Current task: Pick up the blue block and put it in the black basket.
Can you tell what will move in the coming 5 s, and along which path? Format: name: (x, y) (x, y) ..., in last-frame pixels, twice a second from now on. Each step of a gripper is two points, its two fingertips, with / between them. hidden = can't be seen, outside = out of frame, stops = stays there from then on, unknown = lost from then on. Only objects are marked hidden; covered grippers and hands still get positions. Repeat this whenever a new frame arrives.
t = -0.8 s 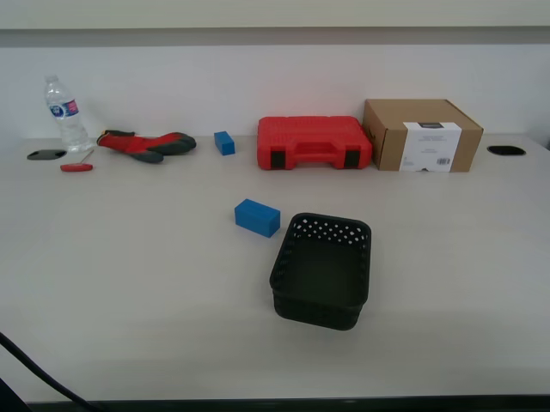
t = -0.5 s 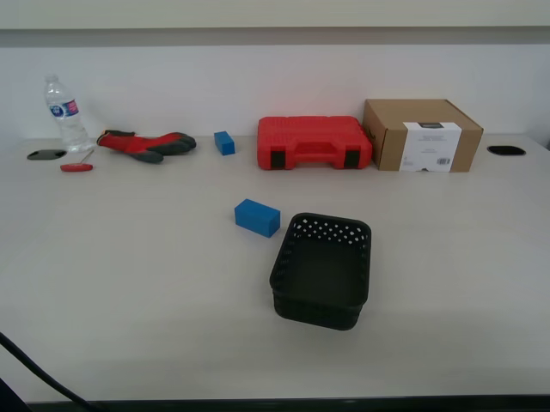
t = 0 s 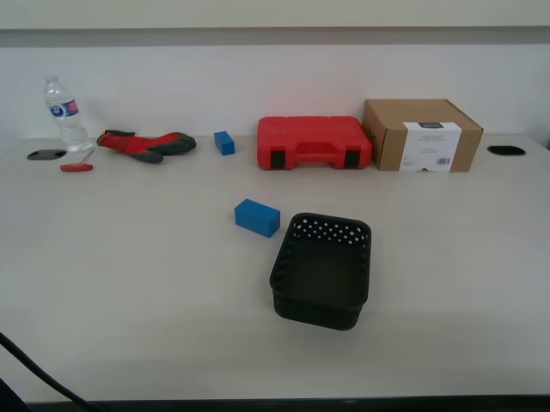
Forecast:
blue block: (258, 218) (258, 218) (258, 218) (258, 218) (258, 218) (258, 218) (254, 218) (246, 217) (282, 212) (322, 217) (323, 235)
robot's left gripper: outside (162, 69)/(162, 69) (203, 141)/(203, 141) (233, 195)/(233, 195) (254, 199)/(254, 199) (261, 201)/(260, 220) (263, 224)/(260, 236) (265, 216)/(263, 228) (288, 168)/(289, 179) (346, 220)/(348, 234) (342, 218)/(349, 245)

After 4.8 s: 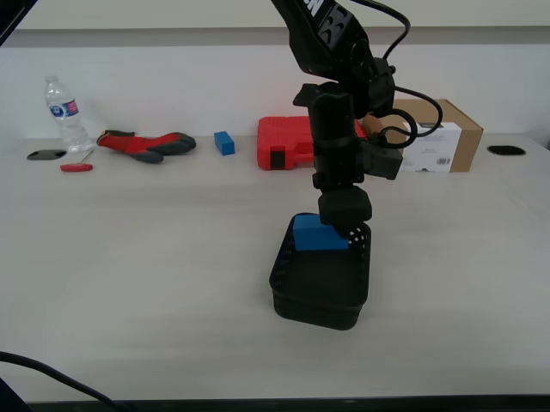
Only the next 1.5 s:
blue block: (321, 233) (327, 239) (334, 245) (334, 245)
robot's left gripper: (343, 225)/(346, 238) (354, 199)/(358, 209) (359, 198)/(359, 198) (362, 195)/(362, 195)

